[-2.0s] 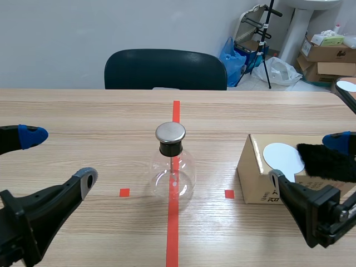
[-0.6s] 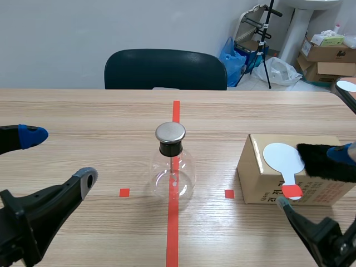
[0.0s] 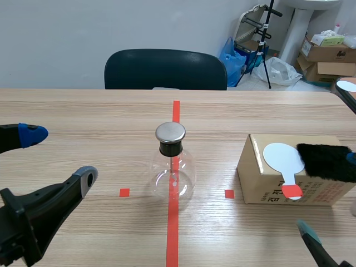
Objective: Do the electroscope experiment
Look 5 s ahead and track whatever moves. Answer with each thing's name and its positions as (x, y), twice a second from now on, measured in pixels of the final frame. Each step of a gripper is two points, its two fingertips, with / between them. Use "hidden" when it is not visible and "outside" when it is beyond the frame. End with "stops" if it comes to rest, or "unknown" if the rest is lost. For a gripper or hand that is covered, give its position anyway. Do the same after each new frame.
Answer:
robot's right gripper: (302, 226)/(349, 166) (315, 230)/outside (299, 239)/(333, 183) (285, 223)/(313, 173) (281, 214)/(309, 170) (277, 213)/(299, 169) (279, 212)/(299, 169) (279, 211)/(298, 171) (285, 198)/(291, 185) (287, 191)/(288, 190) (287, 191)/(288, 190)

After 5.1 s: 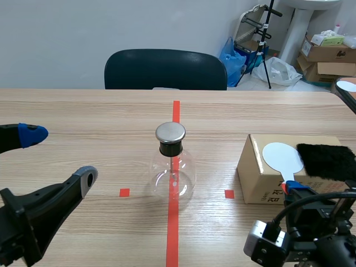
white paddle with red-taped handle: (284, 167) (284, 167) (284, 167) (284, 167) (284, 167) (284, 167) (284, 167) (290, 162) (280, 116) (251, 102) (231, 117)
robot's left gripper: (49, 135)/(93, 167) (49, 135)/(93, 167) (49, 135)/(93, 167) (49, 135)/(93, 167) (49, 135)/(93, 167) (49, 135)/(93, 167) (49, 135)/(93, 167) (49, 135)/(93, 167) (49, 135)/(93, 167) (66, 135)/(105, 170) (100, 147)/(100, 147)
robot's right gripper: (287, 191)/(288, 191) (287, 191)/(288, 191) (287, 191)/(288, 191) (287, 191)/(288, 191) (287, 191)/(288, 191) (287, 191)/(288, 191) (287, 191)/(288, 191) (295, 183)/(295, 182) (282, 139)/(283, 138) (252, 125)/(252, 125) (232, 140)/(233, 139)

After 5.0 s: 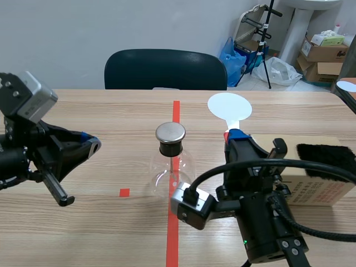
white paddle with red-taped handle: (231, 116) (234, 123) stops
robot's left gripper: (100, 143)/(100, 143) (114, 191)/(114, 191) (136, 183)/(136, 183) stops
robot's right gripper: (232, 139)/(233, 138) (236, 145)/(236, 144) stops

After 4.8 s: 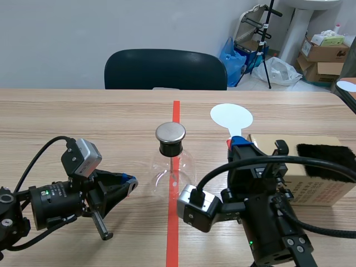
white paddle with red-taped handle: (233, 125) (228, 125) (204, 129) (177, 135) (176, 136) (182, 135) (207, 131) (233, 127) (249, 125) (223, 127) (197, 129)
robot's right gripper: (235, 146)/(235, 145) (235, 146)/(235, 145) (208, 151)/(208, 150) (187, 159)/(188, 158) (187, 159)/(187, 158) (187, 159)/(187, 158) (201, 154)/(201, 153) (236, 146)/(237, 145) (255, 145)/(256, 144) (248, 145)/(248, 144) (203, 152)/(203, 152)

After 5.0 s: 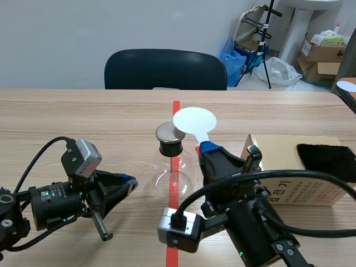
white paddle with red-taped handle: (197, 129) (179, 134) (178, 134) (199, 130) (219, 127) (237, 123) (241, 123) (246, 123) stops
robot's right gripper: (203, 152)/(203, 152) (189, 157)/(189, 157) (189, 157)/(189, 157) (189, 157)/(189, 157) (216, 148)/(216, 147) (243, 144)/(243, 143) (249, 144)/(249, 143) stops

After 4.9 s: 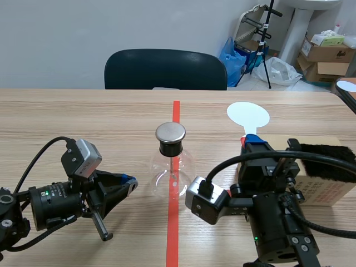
white paddle with red-taped handle: (249, 123) (249, 123) (249, 123) (249, 123) (246, 123) (276, 122) (314, 122) (335, 140) (346, 160) (339, 171) (330, 174)
robot's left gripper: (136, 182)/(136, 182) (136, 182)/(136, 182) (136, 182)/(136, 182) (136, 182)/(136, 182) (136, 182)/(136, 182) (136, 182)/(136, 182) (136, 182)/(136, 182) (106, 194)/(106, 194) (50, 194)/(50, 194) (45, 225)/(45, 225) (36, 183)/outside
robot's right gripper: (249, 144)/(249, 143) (249, 144)/(249, 143) (249, 144)/(249, 143) (249, 144)/(249, 143) (248, 144)/(248, 143) (267, 139)/(267, 138) (311, 143)/(312, 142) outside (354, 181)/(355, 180) (348, 195)/(349, 195) (344, 203)/(345, 202)

